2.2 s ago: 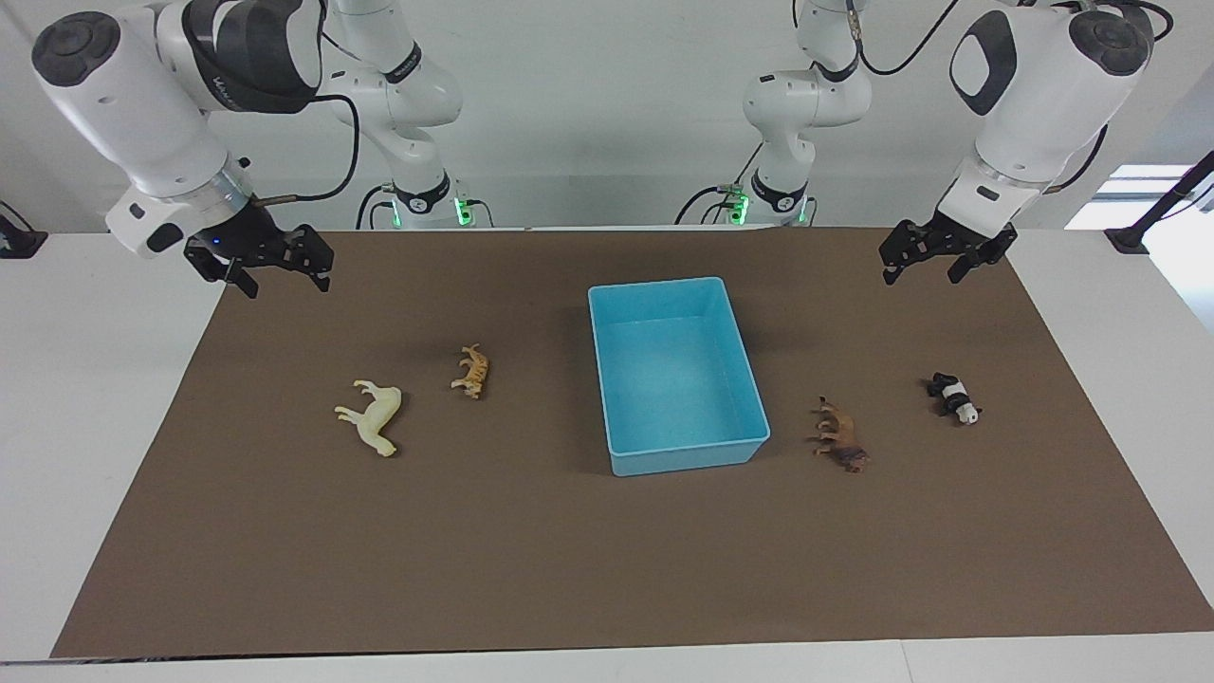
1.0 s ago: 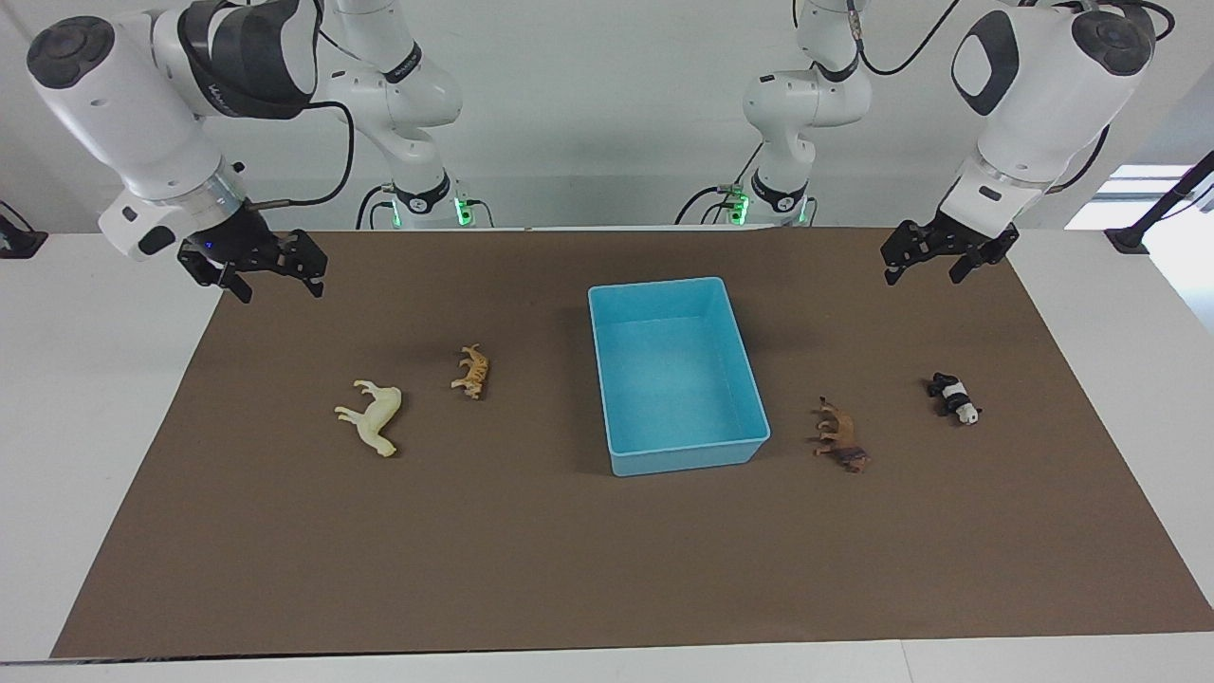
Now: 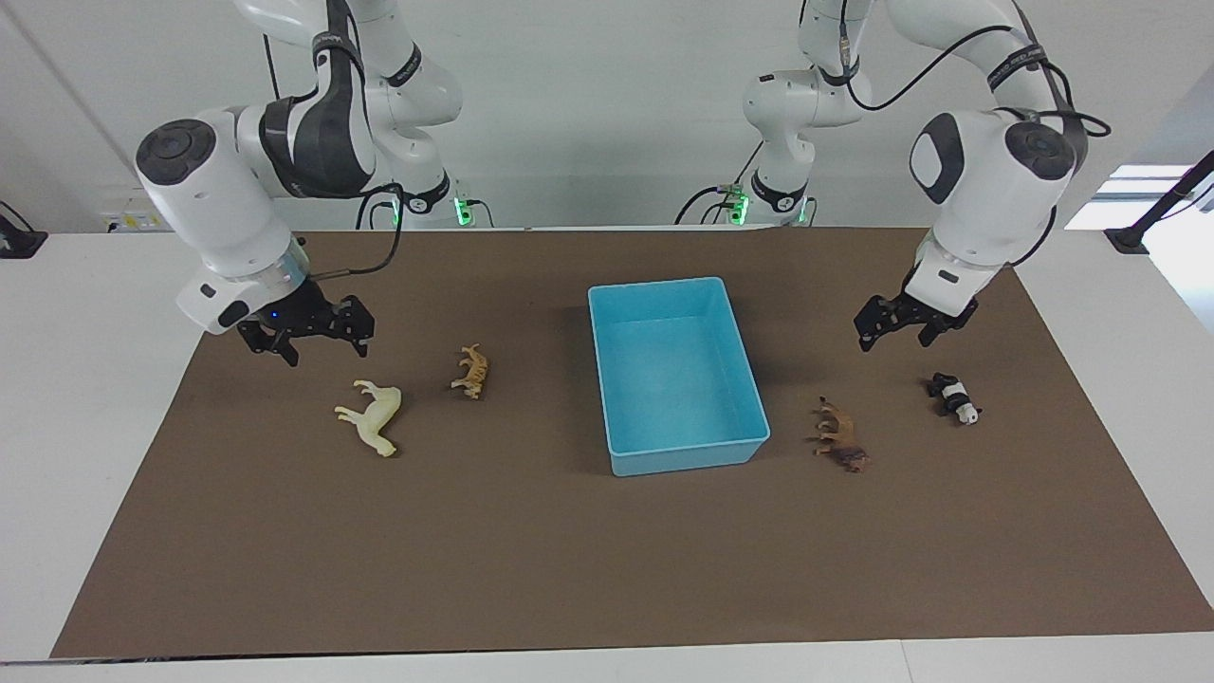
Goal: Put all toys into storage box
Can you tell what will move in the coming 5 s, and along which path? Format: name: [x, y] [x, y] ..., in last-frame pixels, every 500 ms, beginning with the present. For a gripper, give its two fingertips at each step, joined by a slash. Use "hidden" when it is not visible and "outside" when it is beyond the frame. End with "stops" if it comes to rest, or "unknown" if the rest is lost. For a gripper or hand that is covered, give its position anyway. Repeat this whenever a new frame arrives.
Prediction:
cream toy horse: [374, 415] [374, 415] [374, 416] [373, 418] [366, 423] [366, 412] [505, 362] [596, 348] [656, 345] [662, 347] [652, 343]
brown toy lion: [840, 436] [840, 436] [840, 436] [841, 437] [842, 438] [842, 442] [841, 439] [834, 409] [815, 381] [763, 369] [703, 375]
robot's left gripper: [850, 360]/[902, 355] [824, 399]/[873, 393] [823, 406]/[869, 397] [811, 418]/[860, 416] [814, 425]/[863, 424] [821, 429]/[850, 427] [816, 427]/[844, 422] [822, 394]/[850, 389] [779, 360]/[805, 354] [726, 351]/[753, 347] [669, 336]/[710, 329]
robot's right gripper: [300, 378]/[363, 371] [350, 402]/[406, 399] [360, 396]/[412, 398] [359, 403]/[408, 409] [364, 411]/[389, 414] [367, 396]/[395, 398] [503, 346]/[531, 352] [621, 327]/[648, 333] [641, 312]/[692, 320] [495, 344]/[553, 346] [420, 384]/[476, 376]

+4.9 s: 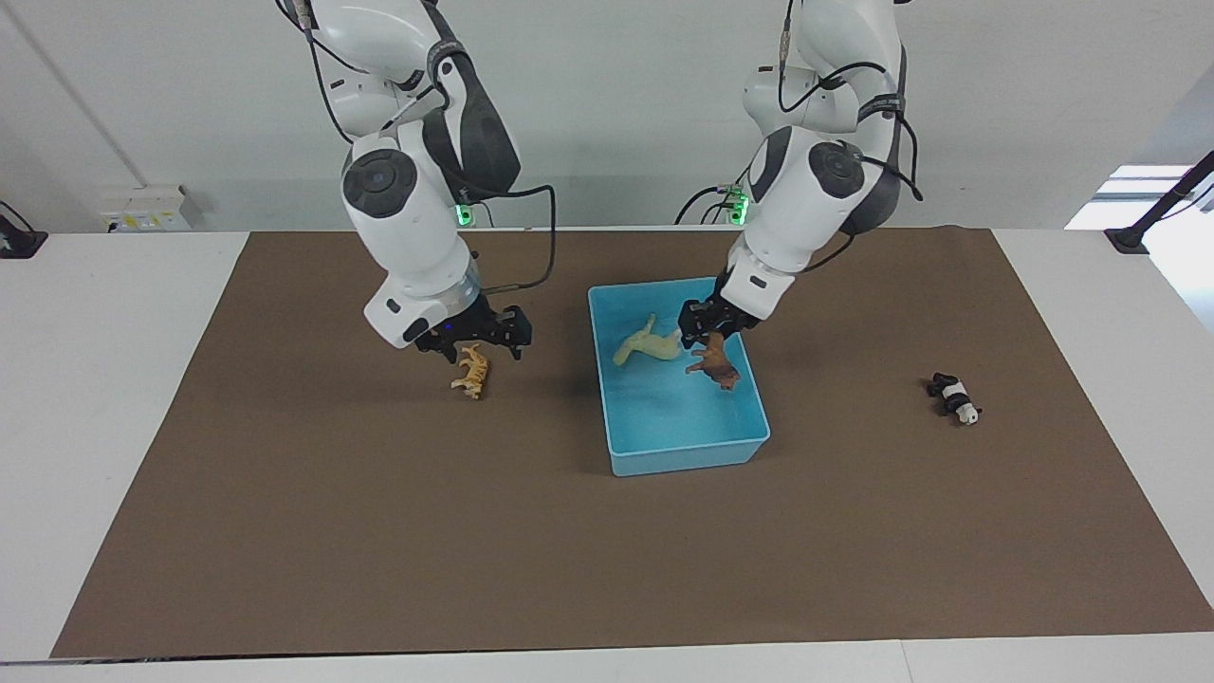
orange toy tiger: [472, 372] [472, 372] [472, 372] [472, 376] [471, 377] [492, 362] [538, 364] [627, 394] [685, 419] [698, 433] [698, 433]
brown toy lion: [715, 364] [668, 404] [668, 404] [668, 404] [668, 404] [668, 404] [668, 404] [668, 403] [664, 405] stops
black and white toy panda: [954, 398] [954, 398] [954, 398] [954, 398] [954, 400] [954, 399] [956, 399] [961, 400] [905, 393] [777, 386] [702, 392]
robot's left gripper: [668, 337]/[700, 332] [769, 340]/[816, 325] [949, 362]/[999, 350] [955, 400]/[1002, 392] [950, 401]/[995, 392] [938, 403]/[982, 394] [934, 404]/[967, 396] [943, 402]/[958, 398] [894, 394]/[896, 393] [721, 375]/[725, 373] [691, 374]/[727, 357]
robot's right gripper: [422, 380]/[480, 372] [439, 367]/[491, 364] [448, 363]/[496, 368] [448, 372]/[494, 379] [459, 377]/[486, 380] [467, 372]/[484, 375] [565, 345]/[581, 347] [661, 349]/[681, 357] [610, 349]/[649, 363] [484, 339]/[535, 344] [332, 285]/[394, 288]

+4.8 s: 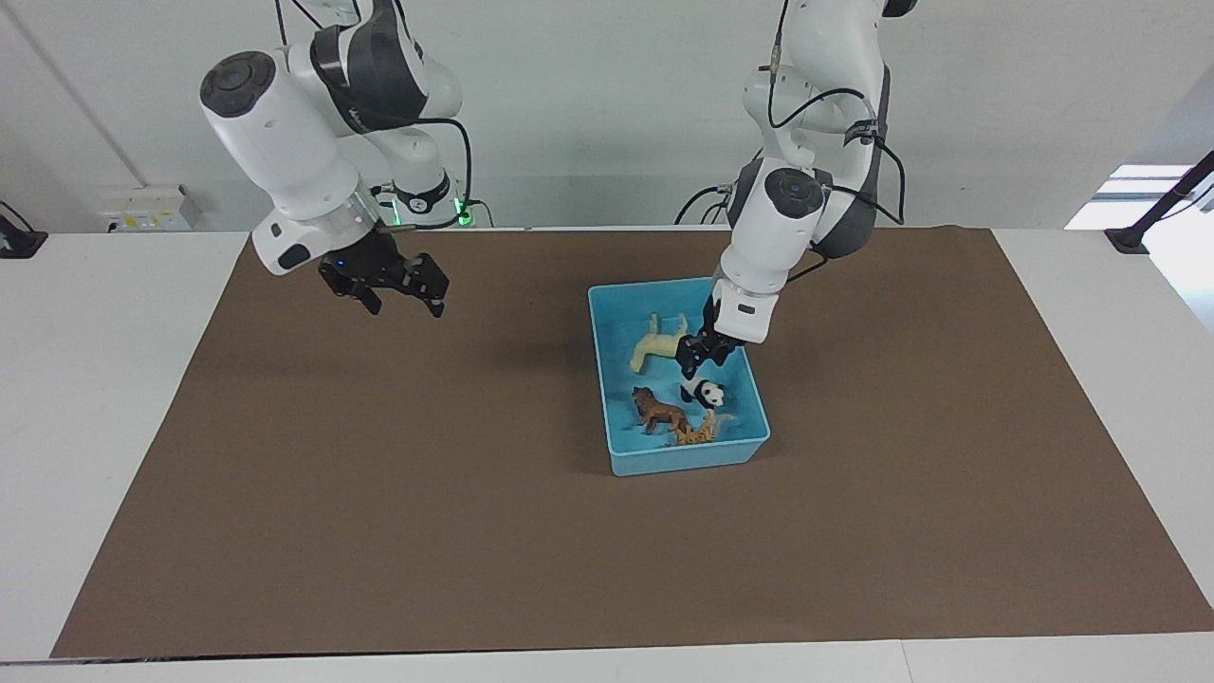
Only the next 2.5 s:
robot's left gripper: [692, 377]/[715, 366] [741, 359]/[781, 339] [884, 290]/[936, 280] [911, 293]/[968, 290] [904, 293]/[962, 291] [911, 283]/[970, 281]
robot's right gripper: [380, 310]/[438, 312] [261, 270]/[327, 271] [212, 232]/[283, 234] [221, 252]/[291, 253] stops

